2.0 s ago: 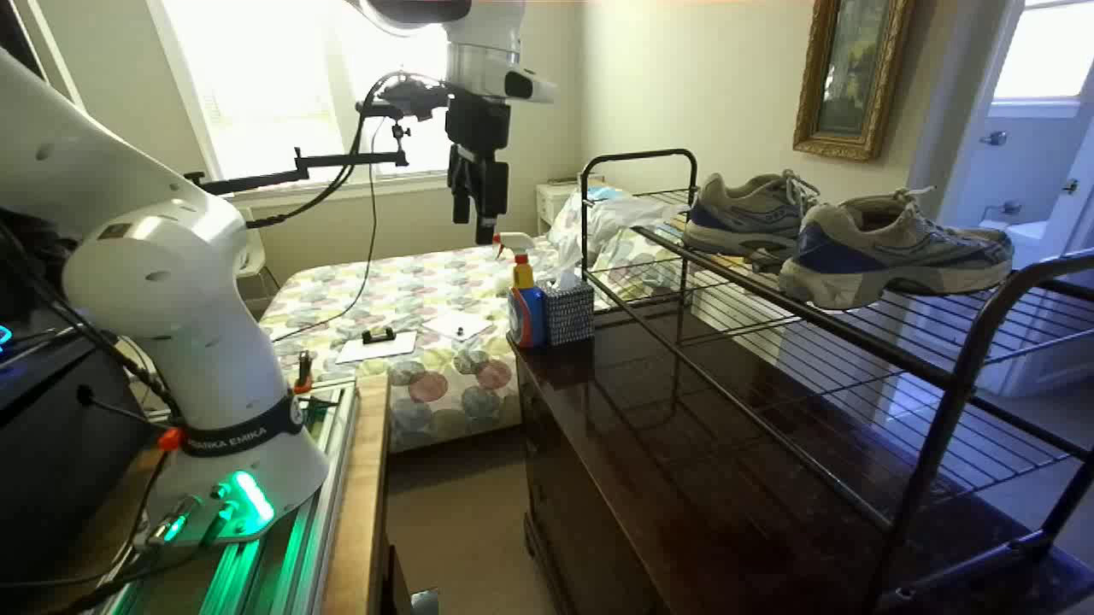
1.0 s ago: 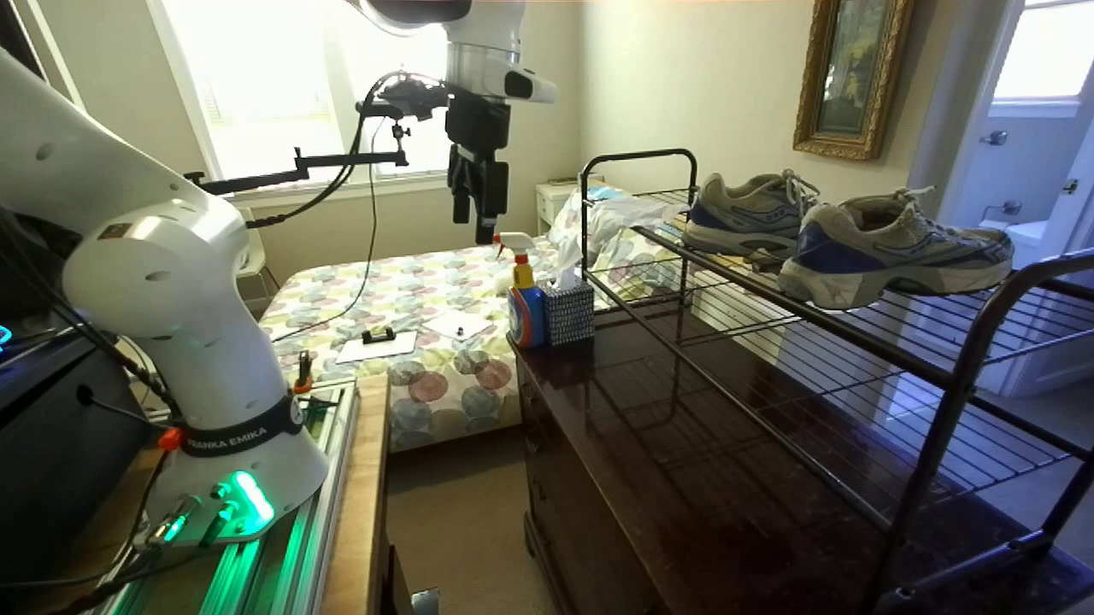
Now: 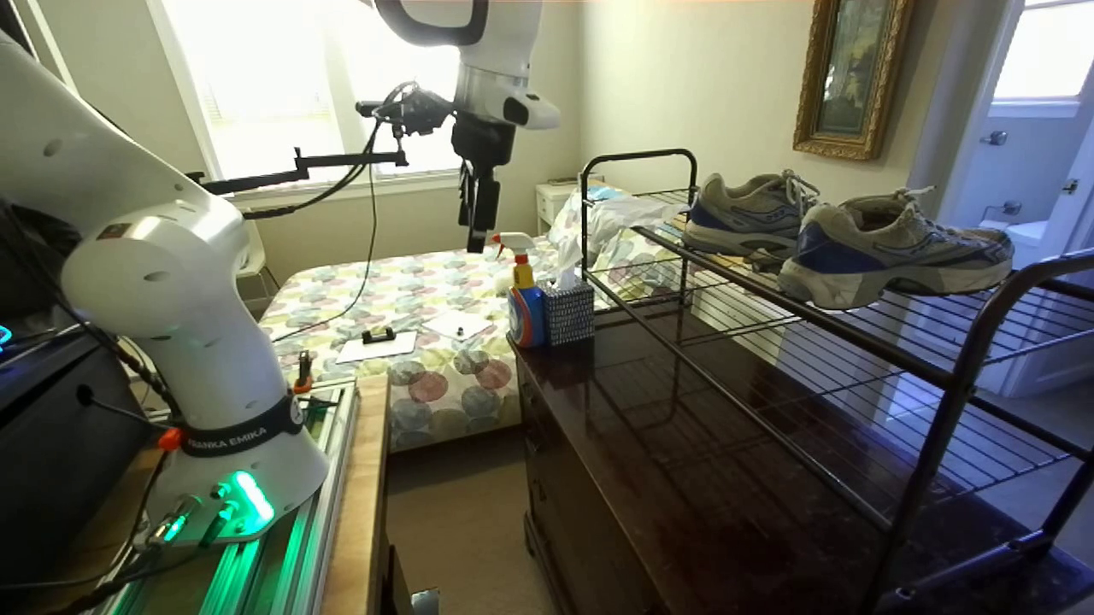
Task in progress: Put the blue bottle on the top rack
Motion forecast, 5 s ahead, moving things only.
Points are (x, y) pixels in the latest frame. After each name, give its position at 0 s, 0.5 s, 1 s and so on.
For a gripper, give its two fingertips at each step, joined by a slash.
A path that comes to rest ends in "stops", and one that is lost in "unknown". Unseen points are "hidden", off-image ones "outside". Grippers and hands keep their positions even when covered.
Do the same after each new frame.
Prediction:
gripper: (475, 252)/(467, 227) (480, 267)/(488, 237) (485, 290)/(504, 260) (486, 290)/(504, 259) (501, 301)/(532, 276) (503, 313)/(542, 300) (492, 299)/(531, 293) (511, 291)/(550, 287) (498, 288)/(536, 286) (486, 286)/(524, 284) (480, 285)/(517, 283)

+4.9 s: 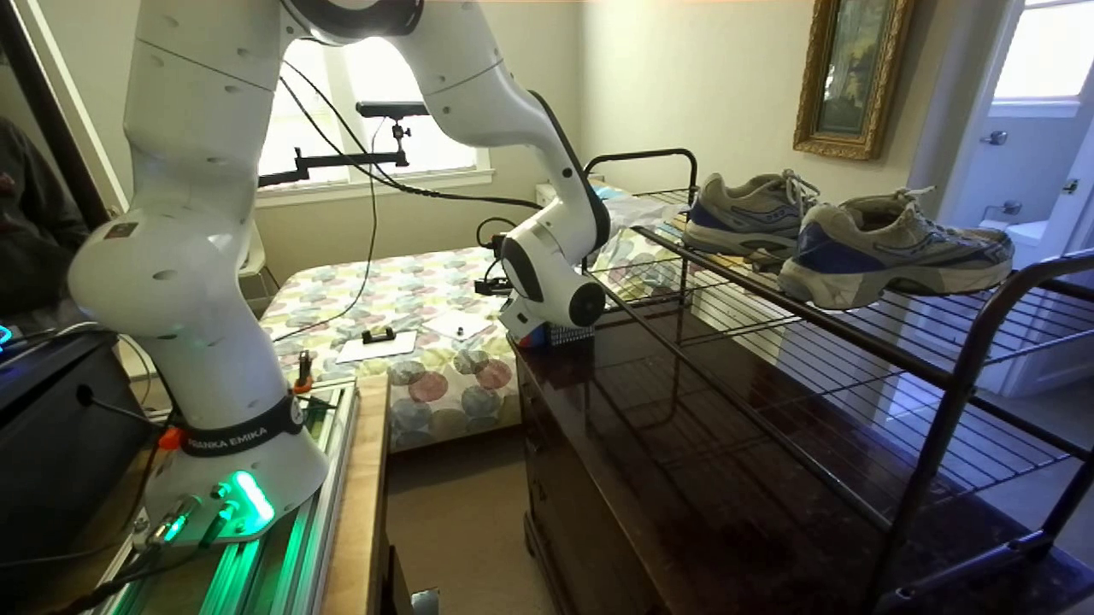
gripper: (480, 285)/(517, 283) (486, 285)/(524, 282) (491, 283)/(527, 277) (491, 280)/(525, 271) (502, 281)/(535, 272) (506, 282)/(539, 273) (497, 282)/(530, 273) (494, 281)/(525, 272) (500, 277)/(517, 272) stops

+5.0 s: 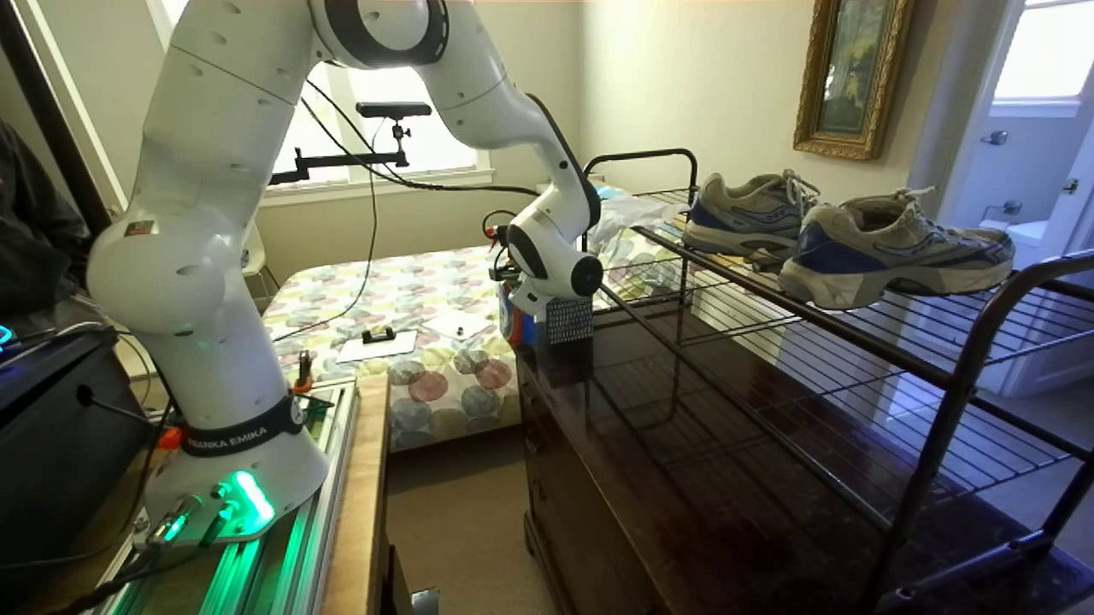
blue spray bottle: (516, 297) (523, 273) (504, 244) (504, 246) (534, 246) (563, 223) (583, 190) (602, 160) (618, 150) (639, 161) (672, 158)
gripper: (500, 272)/(511, 270) (508, 245)/(519, 244) (490, 212)/(502, 212) (488, 216)/(499, 216) (518, 226)/(530, 224) (543, 189)/(556, 187) (567, 153)/(581, 153) (589, 125)/(604, 125) (597, 113)/(612, 112) (626, 131)/(641, 129) (661, 127)/(677, 124)

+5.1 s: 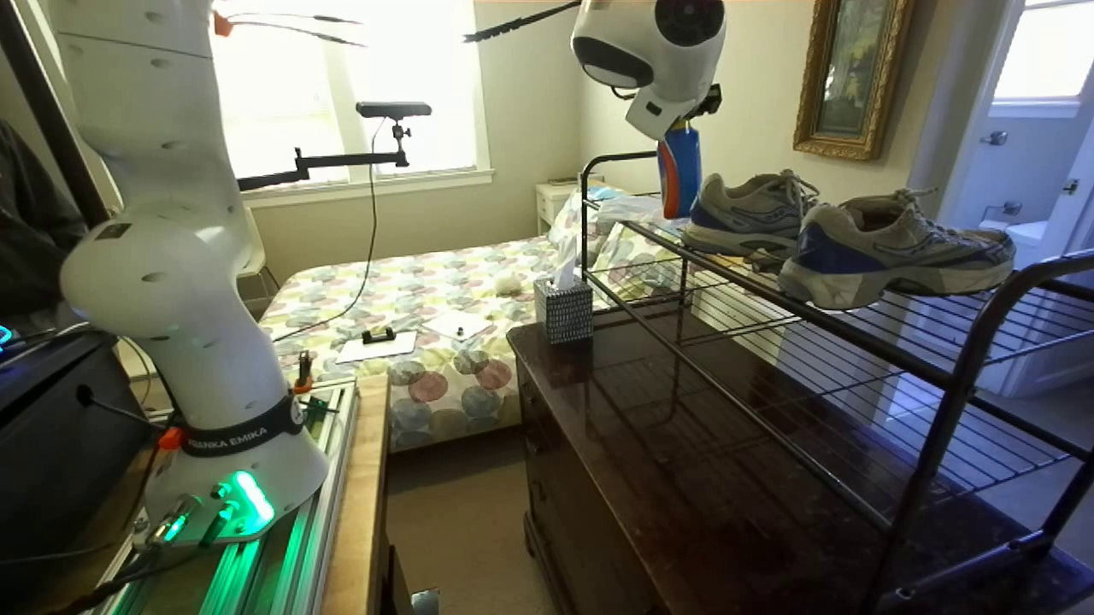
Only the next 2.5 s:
blue spray bottle: (677, 157) (693, 155) (708, 153) stops
gripper: (666, 127)/(682, 123) (696, 132)/(713, 129) (705, 125)/(733, 123) (700, 101)/(753, 95) (692, 123)/(744, 118) (700, 124)/(755, 111)

